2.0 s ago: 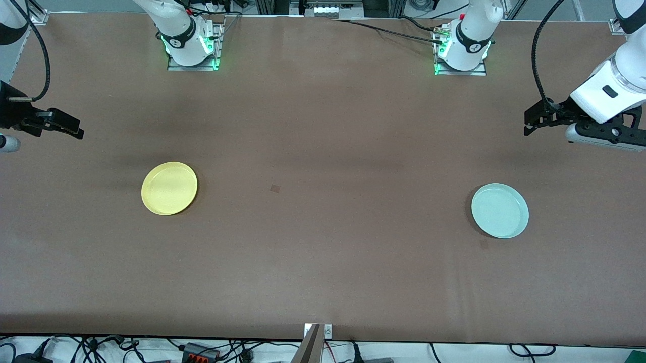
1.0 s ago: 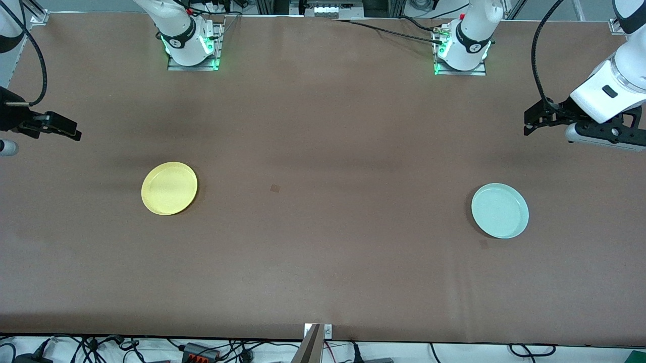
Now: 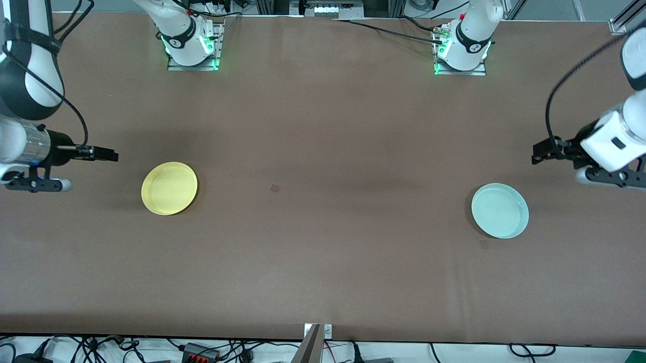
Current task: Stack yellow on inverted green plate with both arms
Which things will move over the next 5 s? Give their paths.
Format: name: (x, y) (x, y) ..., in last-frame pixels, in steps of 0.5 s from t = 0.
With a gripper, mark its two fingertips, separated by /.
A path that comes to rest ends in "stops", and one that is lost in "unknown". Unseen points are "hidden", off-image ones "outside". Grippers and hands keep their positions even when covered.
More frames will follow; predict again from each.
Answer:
yellow plate: (170, 189) (170, 189) (170, 189) (170, 189) (170, 189) (170, 189) (171, 186) (169, 186) (161, 189) (180, 187) (194, 188)
pale green plate: (500, 211) (500, 211) (500, 211) (500, 211) (500, 211) (500, 214) (501, 221) (475, 214) (445, 210) (423, 195) (408, 192)
robot's left gripper: (534, 160)/(572, 165) (538, 197)/(570, 197) (520, 210)/(547, 215) (516, 211)/(538, 219) (521, 218)/(527, 221) (525, 224)/(526, 224) (534, 234)/(534, 234) (507, 223)/(508, 223) (474, 209)/(475, 209) (440, 190)/(441, 190) (416, 184)/(416, 184)
robot's right gripper: (84, 156)/(115, 158) (114, 170)/(140, 173) (123, 180)/(149, 182) (132, 180)/(155, 182) (138, 180)/(150, 181) (141, 180)/(149, 180) (145, 180)/(146, 180) (140, 182)/(141, 182) (128, 184)/(129, 184) (149, 185)/(150, 185) (162, 187)/(163, 187)

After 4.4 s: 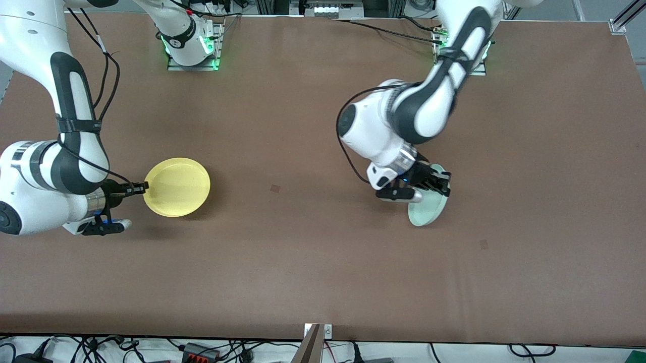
yellow plate: (177, 187) (191, 189) (201, 188) (202, 188) (201, 189) (212, 186) (252, 178) (306, 180) (344, 184) (367, 187) (371, 187)
pale green plate: (428, 196) (410, 193) (405, 191) (397, 191) (382, 191) (376, 192) stops
robot's left gripper: (448, 194)/(449, 194) (422, 186)/(422, 186) (413, 181)/(414, 181) (380, 187)/(398, 182) (350, 190)/(376, 186) (337, 207)/(366, 201) (402, 209)/(435, 206) (467, 199)/(505, 199) (497, 153)/(536, 157) (515, 142)/(555, 148) (512, 143)/(551, 149)
robot's right gripper: (144, 185)/(145, 185) (159, 187)/(159, 187) (174, 186)/(175, 185) (171, 186)/(172, 186) (169, 186)/(170, 186) (177, 186)/(178, 185) (218, 178)/(219, 178) (276, 175)/(277, 175) (322, 170)/(322, 170) (344, 172)/(344, 173) (346, 172)/(347, 172)

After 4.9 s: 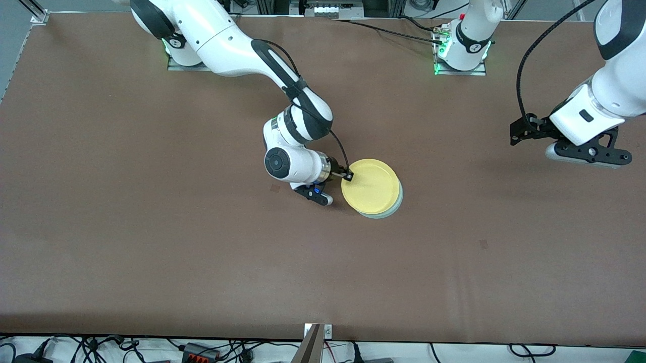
robot's left gripper: (513, 142)/(552, 147) (510, 147)/(548, 147) (516, 142)/(553, 142) (526, 133)/(565, 134) stops
robot's right gripper: (346, 171)/(347, 172) (350, 172)/(350, 173) (351, 173)/(352, 173) (352, 169)/(362, 175) (322, 176)/(347, 185) (252, 195)/(283, 198) (186, 198)/(220, 201) (126, 203)/(160, 209) (45, 184)/(83, 187) (12, 167)/(52, 170) (15, 159)/(57, 161)

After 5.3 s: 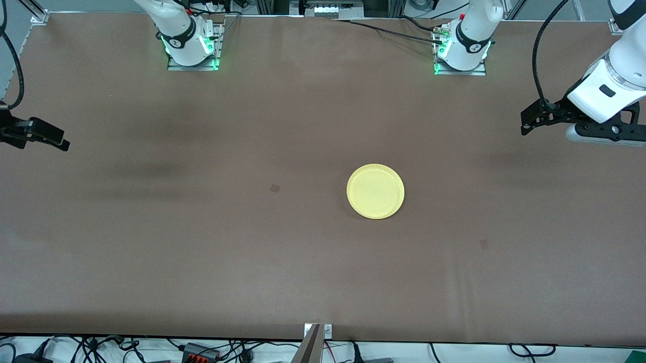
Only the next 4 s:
robot's right gripper: (25, 146)/(65, 148) (34, 135)/(74, 137) (37, 130)/(76, 132) (35, 131)/(74, 133) (41, 126)/(80, 128) stops

